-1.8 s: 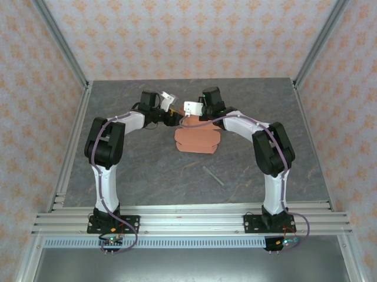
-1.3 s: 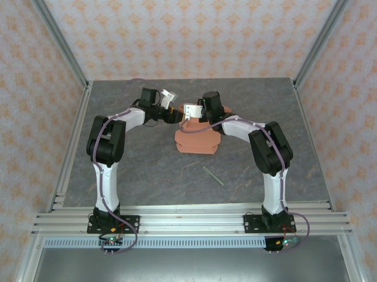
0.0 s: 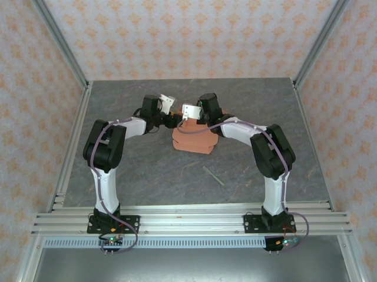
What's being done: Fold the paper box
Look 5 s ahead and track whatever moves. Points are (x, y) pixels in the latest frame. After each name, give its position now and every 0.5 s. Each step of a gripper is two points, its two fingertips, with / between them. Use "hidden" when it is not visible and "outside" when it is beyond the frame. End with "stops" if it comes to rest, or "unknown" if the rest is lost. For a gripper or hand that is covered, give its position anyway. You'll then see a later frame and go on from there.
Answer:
robot's left gripper: (175, 115)/(183, 118) (175, 116)/(184, 120) (175, 116)/(184, 121) (175, 114)/(183, 119) (169, 114)/(179, 119) (164, 119)/(173, 122) (165, 115)/(174, 118) (164, 119)/(170, 120) (172, 123)/(178, 124) (177, 121)/(183, 124) (178, 121)/(184, 125)

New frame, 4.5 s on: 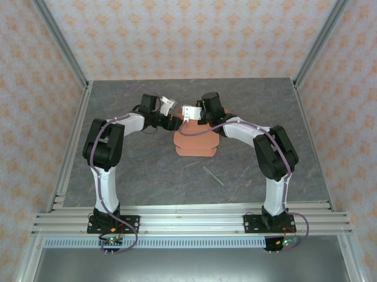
robot's left gripper: (177, 121)/(183, 124) (178, 121)/(184, 125) (171, 125)/(179, 128) (166, 119)/(172, 120) (175, 118)/(180, 120) (177, 119)/(182, 121) (179, 117)/(184, 119) (179, 116)/(185, 119) (177, 115)/(185, 118) (179, 113)/(186, 116) (180, 112)/(186, 115)

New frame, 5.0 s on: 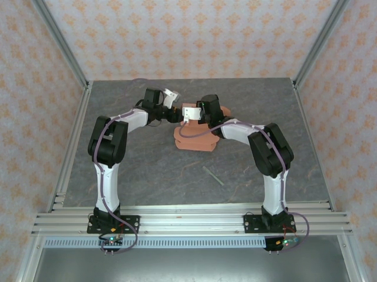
salmon paper box: (199, 126) (198, 126) (196, 126) (195, 125) (191, 126) (184, 124) (180, 127) (178, 129) stops
robot's left gripper: (180, 112)/(186, 115) (180, 110)/(185, 112) (181, 109)/(185, 111) (180, 109)/(181, 110) (177, 110)/(178, 110) (170, 109)/(171, 109) (163, 112)/(164, 112) (159, 115)/(160, 115) stops
robot's right gripper: (197, 105)/(197, 105) (197, 106)/(197, 106) (198, 106)/(198, 106) (194, 106)/(194, 106) (192, 108)/(192, 108) (193, 111)/(193, 106) (192, 110)/(200, 99) (187, 100)/(200, 99) (182, 109)/(194, 112) (184, 109)/(189, 112) (185, 108)/(187, 109)

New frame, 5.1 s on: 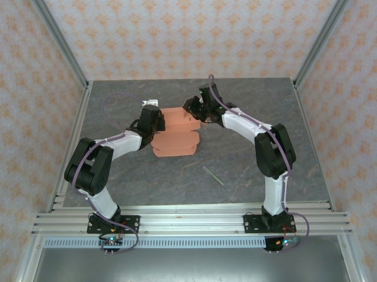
robot's right gripper: (184, 107)/(188, 110) (196, 123)/(206, 127) (191, 131)/(203, 134) (189, 123)/(196, 125) (184, 124)/(188, 125) (192, 121)/(201, 121) (227, 106)/(236, 107) (212, 116)/(217, 116) (203, 120)/(207, 119) (199, 127)/(203, 125) (194, 126)/(198, 124)

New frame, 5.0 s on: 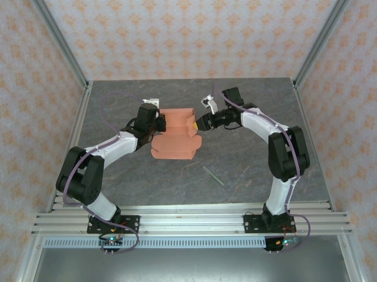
salmon paper box: (176, 133) (177, 133) (177, 132) (177, 132) (179, 129) (180, 129) (179, 131) (178, 131) (173, 143) (168, 155) (173, 154)
robot's left gripper: (160, 117)/(161, 117) (160, 117)/(161, 117) (160, 117)/(161, 117) (160, 117)/(161, 117) (160, 116)/(161, 116) (161, 116)/(162, 116) (161, 117)/(162, 117) (160, 117)/(161, 117) (159, 124)/(160, 124) (158, 143)/(159, 143) (169, 142)/(170, 143)
robot's right gripper: (194, 126)/(198, 124) (193, 123)/(198, 120) (189, 124)/(195, 120) (191, 121)/(195, 118) (195, 115)/(197, 115) (197, 113)/(198, 113) (195, 114)/(201, 113) (186, 121)/(199, 118) (190, 122)/(207, 119) (204, 135)/(222, 132) (209, 138)/(226, 136)

